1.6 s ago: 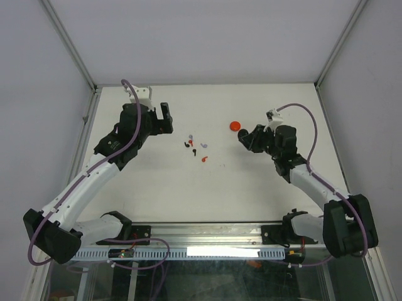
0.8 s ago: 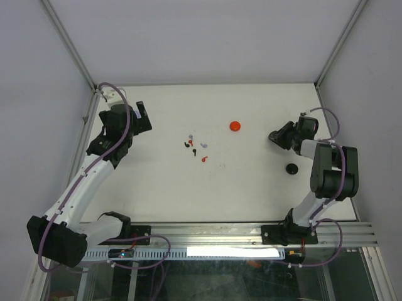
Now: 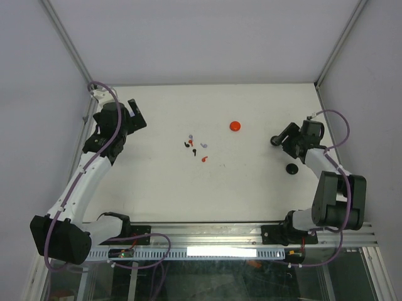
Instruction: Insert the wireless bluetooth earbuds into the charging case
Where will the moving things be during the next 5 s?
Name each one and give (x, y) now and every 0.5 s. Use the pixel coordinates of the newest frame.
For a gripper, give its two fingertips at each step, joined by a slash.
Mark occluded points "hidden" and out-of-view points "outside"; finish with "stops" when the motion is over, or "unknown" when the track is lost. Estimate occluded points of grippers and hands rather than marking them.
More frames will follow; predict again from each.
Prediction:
purple charging case: hidden hidden (135, 115) (135, 115) hidden hidden hidden hidden (194, 138) (198, 140) (203, 140)
robot's left gripper: (117, 126)/(140, 117) (121, 128)/(142, 119) (115, 117)/(136, 113) (125, 112)/(143, 117) (130, 111)/(144, 118) (136, 116)/(144, 120) (139, 117)/(147, 120) (160, 122)/(169, 124) (181, 132)/(191, 136) (198, 137)/(207, 144) (201, 135)/(210, 143)
robot's right gripper: (273, 140)/(283, 149) (269, 132)/(282, 138) (255, 135)/(271, 138) (254, 137)/(269, 139) (253, 138)/(269, 141) (253, 139)/(268, 141) (250, 138)/(266, 140) (238, 138)/(252, 137) (219, 135)/(231, 133) (205, 136)/(215, 133) (203, 139)/(210, 136)

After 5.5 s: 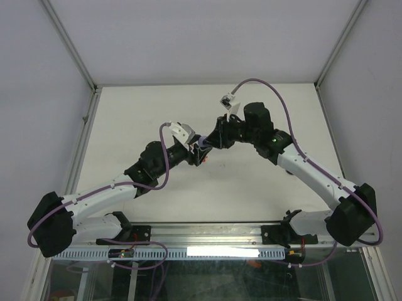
purple charging case: (203, 142) (208, 149) (207, 156) (206, 156) (204, 157) (204, 150) (204, 142) (205, 143) (205, 143) (205, 143) (204, 148)
robot's left gripper: (201, 136)/(212, 146) (199, 140)/(209, 156) (202, 148)/(205, 161) (206, 159)/(206, 164) (204, 158)/(205, 162) (199, 146)/(201, 150) (203, 141)/(204, 145) (203, 142)/(204, 146) (204, 142)/(205, 146) (203, 141)/(205, 147) (201, 138)/(205, 153)
robot's right gripper: (204, 142)/(207, 140) (208, 149)/(210, 146) (208, 157)/(208, 153) (206, 162)/(206, 158) (206, 161)/(206, 153) (210, 155)/(212, 144) (205, 154)/(206, 144) (204, 150)/(204, 143) (203, 150)/(203, 144) (202, 150)/(202, 145) (203, 156)/(202, 151)

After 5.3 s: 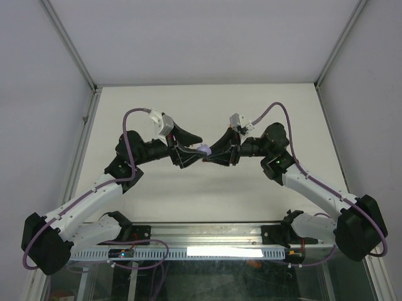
purple charging case: (203, 151) (204, 151) (206, 153) (214, 154) (220, 153) (219, 154) (219, 155) (219, 156) (217, 156) (215, 149) (215, 142)
robot's left gripper: (202, 139)/(207, 153) (201, 137)/(205, 149) (198, 130)/(205, 145) (192, 125)/(205, 134) (186, 131)/(202, 133) (186, 132)/(197, 133) (187, 136)/(194, 137) (189, 136)/(193, 137) (189, 136)/(192, 137) (191, 130)/(194, 130) (201, 126)/(204, 127)
robot's right gripper: (203, 158)/(203, 153) (203, 159)/(203, 154) (205, 160)/(204, 155) (214, 163)/(216, 159) (219, 161)/(221, 157) (218, 161)/(221, 158) (218, 163)/(220, 159) (218, 164)/(220, 160) (217, 163)/(219, 159) (213, 155)/(216, 152) (213, 147)/(215, 143)

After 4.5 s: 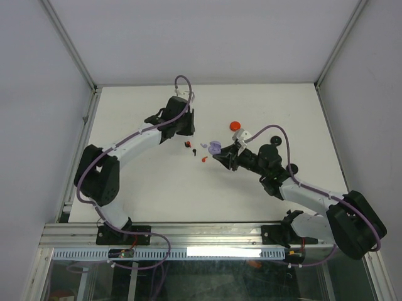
purple charging case: (215, 148) (215, 142) (215, 138) (215, 137) (215, 137) (216, 137) (219, 137) (226, 141) (232, 145) stops
purple earbud: hidden hidden hidden hidden hidden hidden hidden (225, 142) (231, 146) stops
robot's left gripper: (191, 130)/(194, 130) (201, 125)/(204, 126) (209, 129)/(212, 130) (212, 130)/(215, 132) (212, 131)/(214, 133) (212, 133)/(217, 136) (208, 132)/(221, 140) (192, 127)/(206, 133) (198, 139)/(210, 144) (204, 141)/(210, 145) (205, 143)/(210, 146)
robot's right gripper: (213, 155)/(216, 151) (213, 147)/(215, 143) (213, 144)/(215, 140) (212, 143)/(215, 139) (213, 143)/(215, 139) (213, 143)/(216, 139) (216, 142)/(218, 139) (224, 147)/(227, 143) (229, 151)/(232, 148) stops

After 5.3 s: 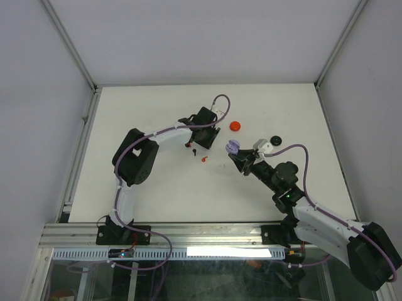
purple charging case: (232, 147) (232, 147) (233, 147) (234, 146) (230, 146) (223, 141) (219, 137) (217, 134) stops
purple earbud: (231, 149) (231, 149) (232, 149) (233, 147) (229, 147) (222, 142) (217, 138) hidden hidden hidden hidden
robot's left gripper: (206, 144)/(211, 147) (207, 143)/(211, 146) (205, 145)/(209, 147) (204, 148)/(206, 149) (202, 137)/(204, 138) (204, 124)/(207, 125) (214, 129)/(216, 130) (219, 129)/(220, 131) (219, 131)/(221, 132) (219, 132)/(221, 133) (215, 132)/(217, 133)
robot's right gripper: (229, 153)/(233, 150) (230, 153)/(233, 150) (230, 153)/(233, 150) (231, 152)/(234, 149) (226, 152)/(229, 149) (220, 147)/(223, 143) (215, 143)/(218, 139) (213, 140)/(216, 136) stops

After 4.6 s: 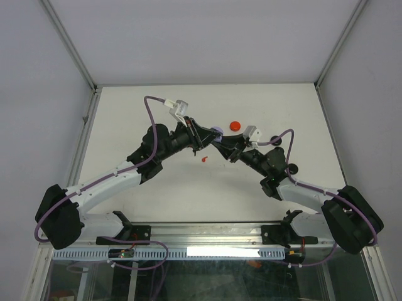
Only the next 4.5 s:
purple charging case: (216, 134) (216, 134) (217, 134) (216, 134) (215, 135) (215, 134) (215, 134) (214, 135) (210, 138) (204, 145)
purple earbud: hidden (217, 136) (218, 136) (217, 136) (216, 137) (216, 136) hidden hidden hidden (205, 149)
robot's left gripper: (218, 132)/(220, 133) (214, 132)/(216, 133) (212, 132)/(215, 133) (211, 133)/(215, 133) (210, 135)/(215, 135) (211, 140)/(218, 140) (218, 141)/(227, 144) (214, 139)/(224, 143) (197, 132)/(208, 137) (207, 134)/(213, 140)
robot's right gripper: (212, 140)/(215, 137) (212, 140)/(215, 137) (213, 140)/(215, 136) (212, 141)/(215, 137) (211, 141)/(214, 138) (211, 141)/(214, 137) (211, 140)/(214, 137) (210, 142)/(213, 138) (207, 145)/(210, 141) (203, 151)/(204, 146)

